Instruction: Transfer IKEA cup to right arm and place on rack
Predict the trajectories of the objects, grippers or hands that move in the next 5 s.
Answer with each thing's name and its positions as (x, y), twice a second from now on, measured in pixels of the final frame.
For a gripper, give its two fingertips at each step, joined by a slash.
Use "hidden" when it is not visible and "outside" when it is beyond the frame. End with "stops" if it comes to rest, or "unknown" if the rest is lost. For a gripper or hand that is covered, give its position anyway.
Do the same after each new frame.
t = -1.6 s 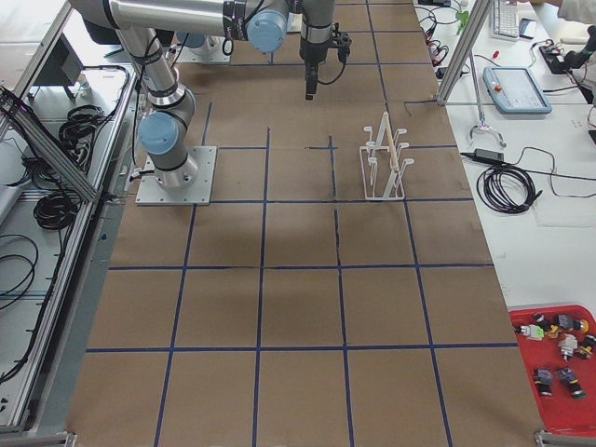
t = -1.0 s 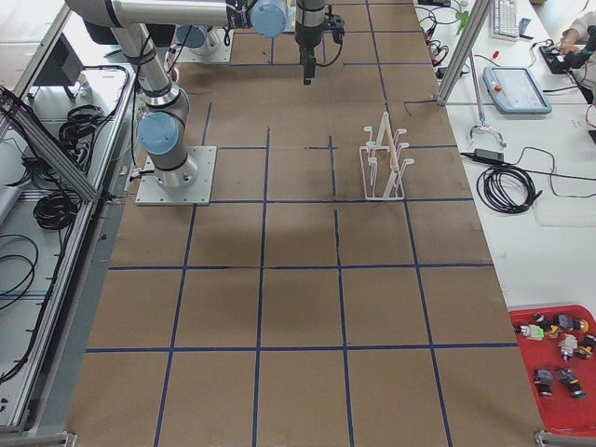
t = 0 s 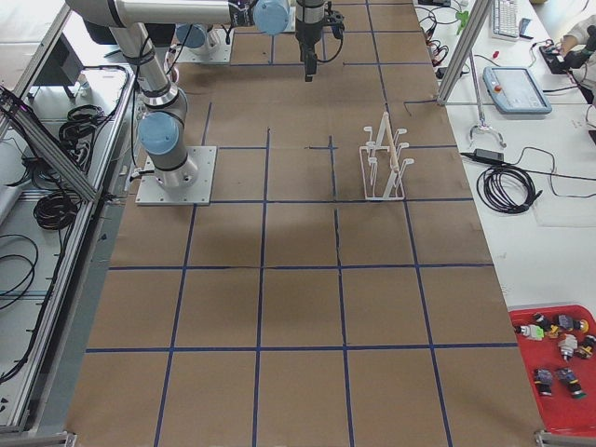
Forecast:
robot's left gripper: outside outside outside outside outside (317, 2)/(317, 13) (312, 14)/(312, 24) (311, 16)/(311, 26) (311, 18)/(311, 25) (311, 18)/(311, 18) outside
robot's right gripper: (304, 63)/(308, 81) (304, 63)/(308, 82) (304, 62)/(308, 81) (309, 62)/(313, 81) (305, 65)/(309, 83) (306, 64)/(309, 83) (306, 64)/(309, 83) (306, 65)/(309, 83) (306, 64)/(309, 83) (306, 59)/(309, 79) (321, 52)/(324, 73)

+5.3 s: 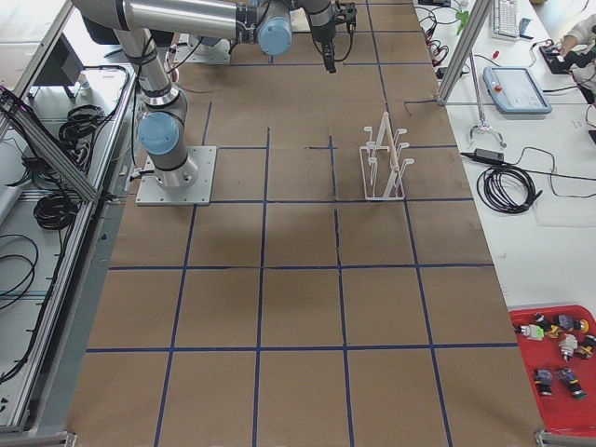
white cup: hidden hidden (372, 0) (369, 8) (365, 18) (359, 27) (353, 33) stops
robot's left gripper: outside outside outside (363, 9)/(363, 10) (356, 26)/(356, 26) (347, 33)/(347, 33) stops
robot's right gripper: (334, 49)/(335, 71) (343, 34)/(337, 60) (345, 27)/(334, 53) (337, 23)/(326, 49) (328, 19)/(316, 43) (328, 23)/(315, 45) (338, 27)/(324, 49) (348, 26)/(334, 47) (357, 28)/(342, 49) (361, 29)/(347, 49) (363, 29)/(349, 50)

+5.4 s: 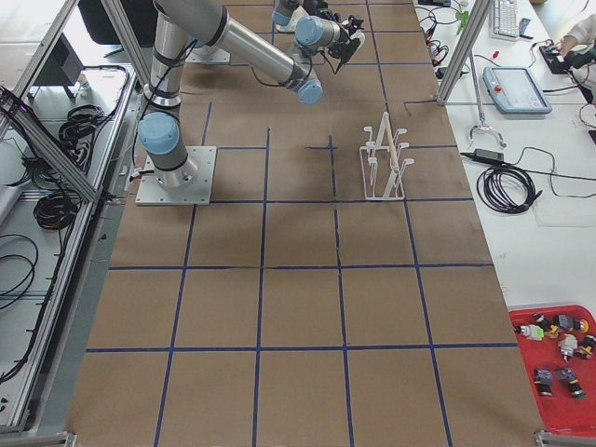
white cup: (353, 36) (353, 36) (353, 36) (355, 35) (363, 43) (373, 53) (387, 66) (399, 77) (407, 90) (407, 105) (407, 114)
robot's left gripper: (344, 36)/(343, 36) (343, 36)/(343, 36) (344, 35)/(344, 35) (350, 30)/(338, 32) (342, 19)/(331, 23) (342, 4)/(335, 7) outside outside/(340, 2) outside outside outside
robot's right gripper: (362, 30)/(348, 50) (361, 31)/(349, 49) (361, 30)/(351, 45) (362, 29)/(351, 45) (365, 30)/(355, 46) (374, 45)/(369, 64) (390, 61)/(390, 80) (405, 75)/(408, 90) (416, 85)/(419, 98) (416, 101)/(419, 114) (412, 108)/(414, 122)

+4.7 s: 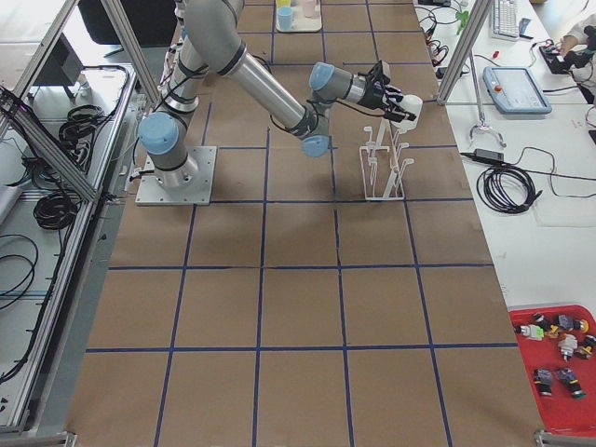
white cup: (407, 112) (407, 116) (407, 119) (406, 122) (404, 129) (401, 138) stops
robot's left gripper: outside outside outside outside/(287, 4) (288, 9)/(287, 17) (288, 15)/(288, 23) (287, 18)/(287, 25) (285, 19)/(285, 20) (288, 4)/(288, 4) outside outside
robot's right gripper: (414, 104)/(417, 117) (412, 109)/(415, 123) (414, 112)/(416, 126) (412, 115)/(415, 128) (411, 114)/(414, 131) (414, 107)/(417, 126) (418, 74)/(422, 93) (403, 40)/(409, 57) (393, 20)/(399, 45) (388, 12)/(389, 42) (385, 15)/(380, 43)

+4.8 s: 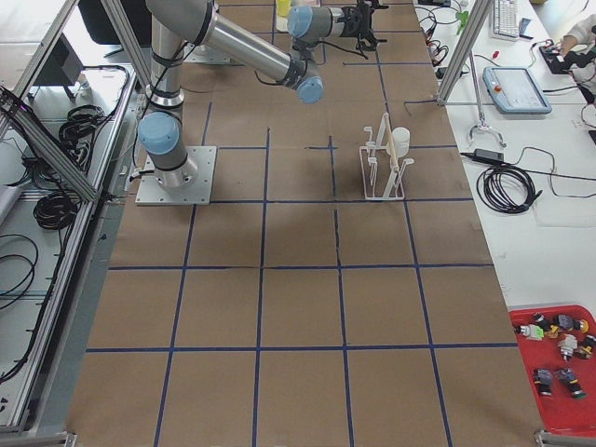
light blue cup: hidden hidden hidden (370, 4) (366, 10) (362, 16) (359, 21) stops
robot's left gripper: outside outside outside (364, 5)/(363, 5) (354, 23)/(353, 23) stops
robot's right gripper: (387, 13)/(382, 42) (384, 17)/(377, 45) (377, 21)/(370, 48) (375, 22)/(367, 48) (375, 23)/(366, 49) (375, 24)/(365, 49) (373, 27)/(361, 50) (370, 26)/(359, 48) (371, 19)/(359, 42) (372, 16)/(360, 38) (371, 15)/(359, 37)

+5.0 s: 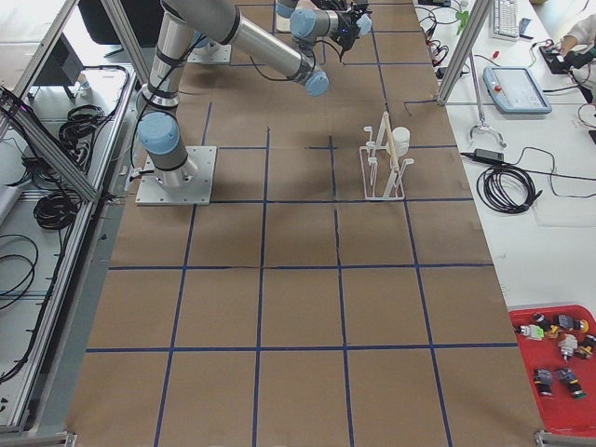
light blue cup: (359, 22) (360, 22) (360, 22) (364, 24) (373, 31) (382, 40) (396, 58) (412, 86) (420, 115) (422, 139) (421, 148)
robot's left gripper: (351, 23)/(350, 23) (351, 23)/(351, 23) (352, 22)/(352, 22) (357, 17)/(345, 22) (354, 5)/(342, 11) outside/(336, 1) outside outside outside outside outside
robot's right gripper: (371, 15)/(359, 37) (371, 15)/(360, 35) (370, 17)/(362, 33) (370, 17)/(362, 33) (374, 18)/(366, 34) (391, 30)/(385, 49) (405, 50)/(406, 69) (421, 74)/(426, 90) (431, 105)/(436, 121) (432, 127)/(435, 143) (431, 136)/(434, 152)

